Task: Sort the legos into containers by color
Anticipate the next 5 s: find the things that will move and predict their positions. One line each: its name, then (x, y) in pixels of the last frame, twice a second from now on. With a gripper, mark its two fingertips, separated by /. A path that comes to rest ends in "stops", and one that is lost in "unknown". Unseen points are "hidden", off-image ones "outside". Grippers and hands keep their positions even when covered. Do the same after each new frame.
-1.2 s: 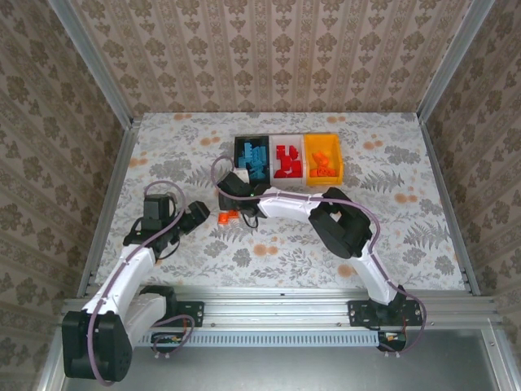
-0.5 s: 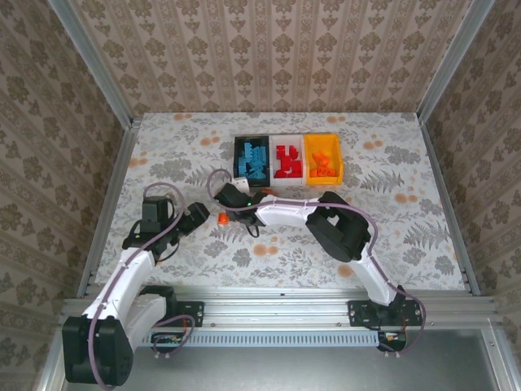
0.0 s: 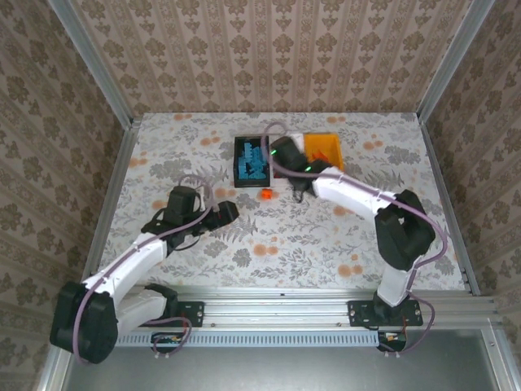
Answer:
robot's left gripper: (215, 220)/(236, 211) (232, 214)/(254, 209) (225, 212)/(248, 206) (207, 216)/(230, 207) (200, 218)/(222, 207) (199, 219)/(222, 208) (200, 219)/(222, 209) (231, 222)/(253, 217) (240, 216)/(264, 214) (222, 209)/(246, 204) (166, 227)/(184, 207)
robot's right gripper: (283, 160)/(292, 160) (321, 151)/(331, 152) (304, 155)/(322, 154) (256, 191)/(278, 191) (259, 191)/(275, 192) (265, 191)/(274, 192) (269, 196)/(278, 196) (306, 169)/(315, 170) (322, 152)/(332, 154) (315, 155)/(330, 157) (220, 201)/(242, 197)

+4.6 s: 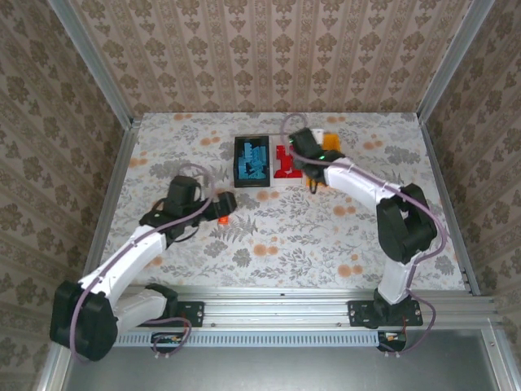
orange lego brick: (223, 218) hidden hidden hidden hidden hidden hidden hidden (313, 164) stops
robot's left gripper: (210, 208)/(234, 201) (166, 228)/(183, 207) (168, 232)/(185, 211) (169, 231)/(185, 211) (176, 229)/(192, 209) (231, 220)/(252, 211) (251, 214)/(273, 210) (222, 184)/(249, 185) (175, 180)/(206, 178) (154, 192)/(183, 191) (156, 185)/(184, 184)
robot's right gripper: (301, 157)/(317, 157) (222, 205)/(244, 201) (212, 214)/(231, 210) (221, 214)/(230, 212) (234, 215)/(243, 213) (299, 156)/(308, 157) (314, 149)/(329, 151) (307, 146)/(339, 147) (340, 156)/(372, 164) (360, 168)/(392, 174) (347, 187)/(376, 185)

